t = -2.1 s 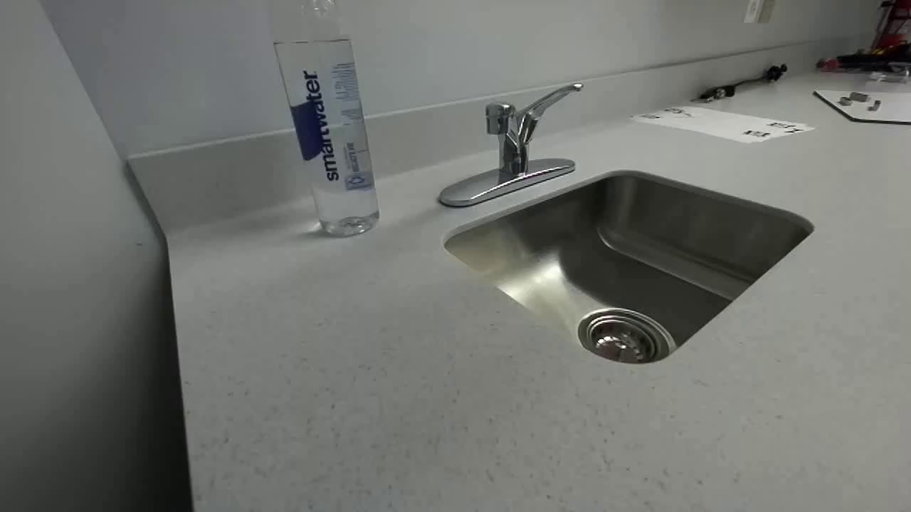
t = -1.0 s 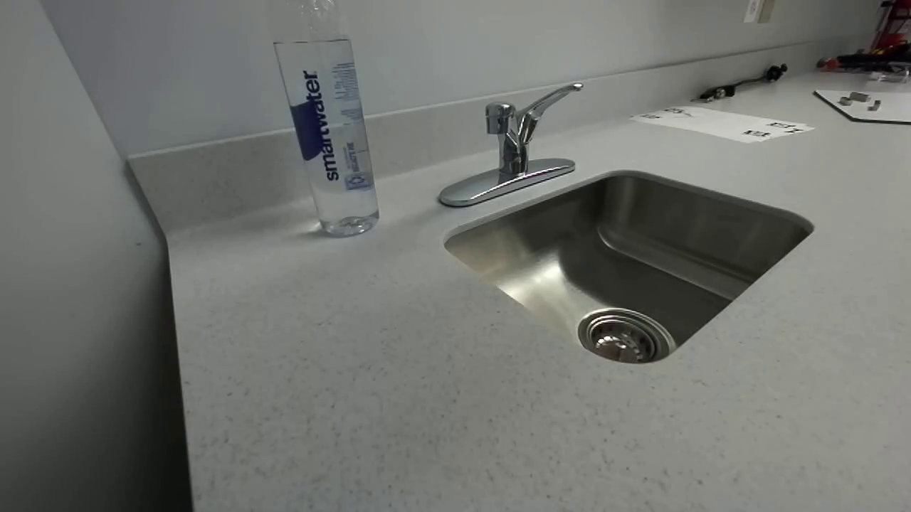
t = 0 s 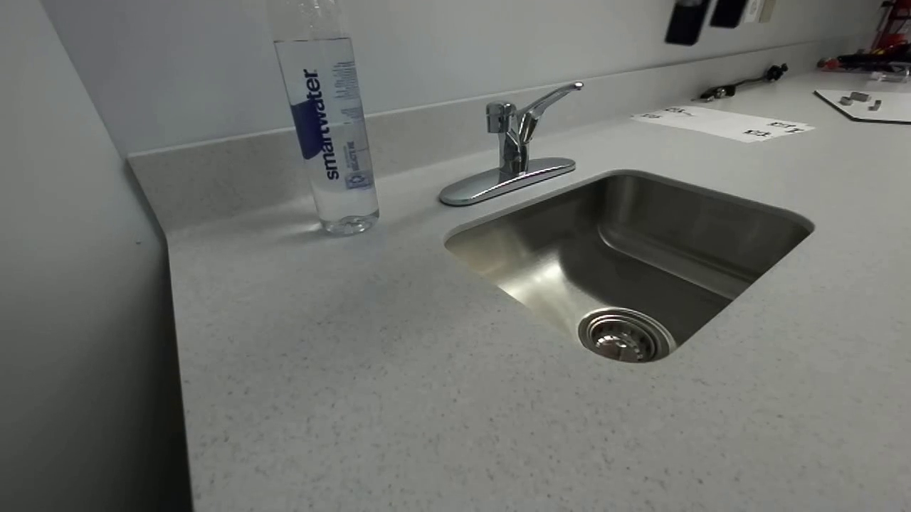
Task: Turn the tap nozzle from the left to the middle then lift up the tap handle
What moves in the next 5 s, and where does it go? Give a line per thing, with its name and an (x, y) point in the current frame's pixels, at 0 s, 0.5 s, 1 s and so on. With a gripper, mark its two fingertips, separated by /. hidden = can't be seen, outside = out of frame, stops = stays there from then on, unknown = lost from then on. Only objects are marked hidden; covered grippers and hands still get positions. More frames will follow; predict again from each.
chrome tap spout: (504, 131) (504, 131) (504, 131) (504, 131) (504, 131) (504, 131) (521, 128) (539, 126) (561, 122) (593, 117) (601, 115)
gripper: (720, 27)/(679, 43) (603, 77)/(552, 86) (599, 74)/(547, 82) (585, 81)/(538, 87) (504, 86)/(456, 83) (451, 105)/(393, 98) (453, 130)/(392, 127) (490, 124)/(434, 121) (555, 122)/(509, 125) (606, 122)/(565, 137) (618, 119)/(575, 136)

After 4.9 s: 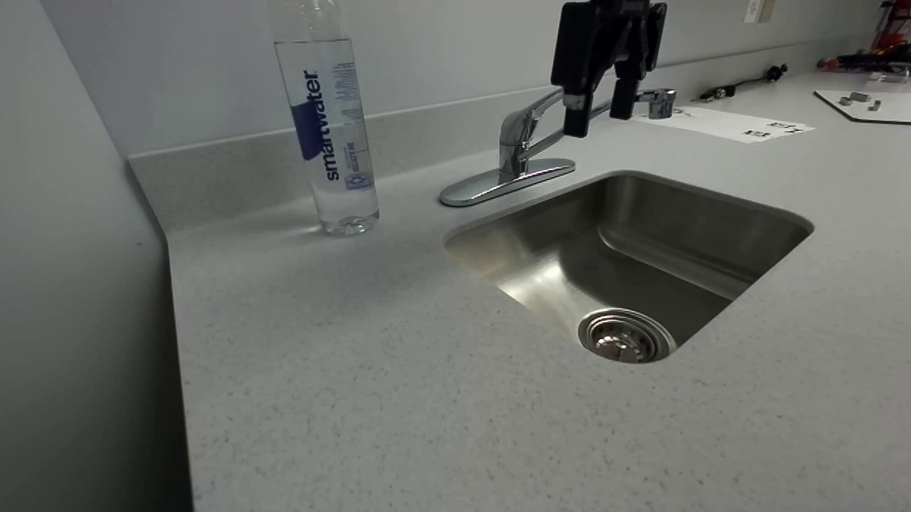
gripper: (618, 119)/(576, 136) (598, 117)/(552, 130) (568, 59)/(517, 60) (580, 49)/(529, 50) (610, 67)/(562, 75) (625, 107)/(578, 124) (609, 117)/(561, 136) (582, 111)/(531, 128) (567, 110)/(512, 124) (545, 99)/(488, 106) (536, 90)/(478, 94)

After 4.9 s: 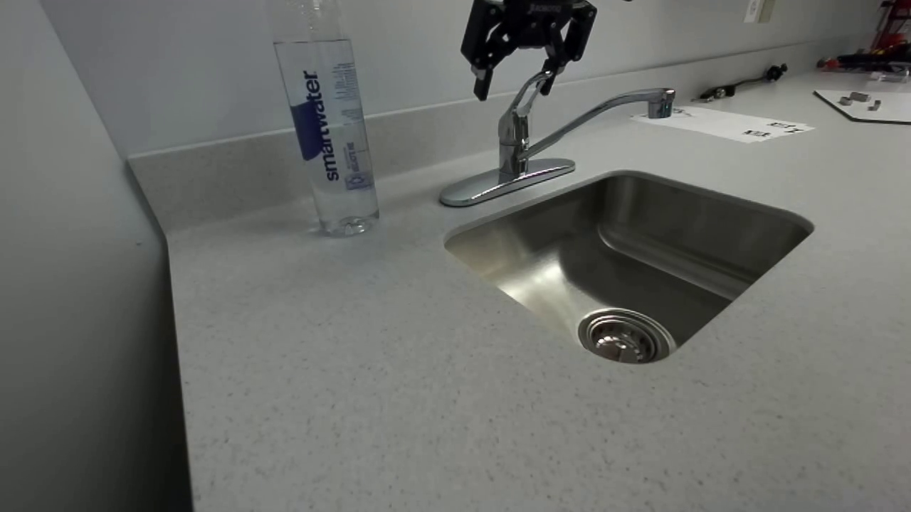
gripper: (538, 93)/(481, 98) (533, 83)/(474, 85) (553, 82)/(494, 89) (557, 91)/(495, 101) (547, 97)/(484, 105) (524, 80)/(463, 87) (519, 77)/(459, 84) (519, 77)/(458, 82) (527, 82)/(466, 89) (558, 64)/(499, 72) outside

